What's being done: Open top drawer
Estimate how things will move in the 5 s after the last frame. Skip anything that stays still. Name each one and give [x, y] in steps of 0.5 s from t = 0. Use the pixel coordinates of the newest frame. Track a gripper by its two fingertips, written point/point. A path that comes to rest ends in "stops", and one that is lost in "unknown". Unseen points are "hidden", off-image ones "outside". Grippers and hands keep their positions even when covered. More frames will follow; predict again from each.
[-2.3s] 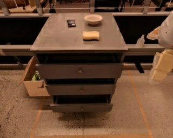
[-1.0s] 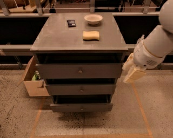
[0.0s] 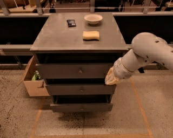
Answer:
robot gripper: [106, 82]/[107, 84] [102, 79]/[103, 81] [102, 75]/[103, 77] [99, 63]/[103, 79] [99, 53]/[106, 83] [99, 53]/[105, 83] [99, 54]/[105, 84] [100, 56]/[106, 84] [101, 58]/[106, 85] [101, 62]/[105, 82] [101, 66]/[103, 78]

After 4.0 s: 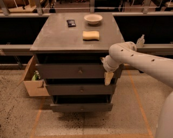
gray wooden drawer: [80, 66] [80, 68] [80, 69] [79, 72] [79, 77] stops
robot gripper: [101, 58]/[106, 85] [101, 62]/[105, 82] [101, 66]/[103, 78] [101, 72]/[103, 79] [103, 82]/[104, 89] [103, 83]/[104, 89] [103, 83]/[104, 85] [103, 80]/[104, 82] [101, 78]/[102, 80] [99, 77]/[99, 79] [96, 77]/[98, 79]

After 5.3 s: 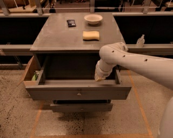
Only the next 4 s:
gray wooden drawer: [79, 78] [79, 78] [79, 79] [79, 81] [79, 83] [78, 86] [78, 88] [78, 90] [78, 90]
robot gripper: [95, 79]/[96, 81] [95, 81]/[96, 84] [95, 85]/[97, 87] [96, 89]/[98, 91] [98, 92]/[99, 94] [101, 97]/[103, 99] [106, 101]/[108, 103] [111, 102]/[113, 104] [114, 97]/[116, 99]

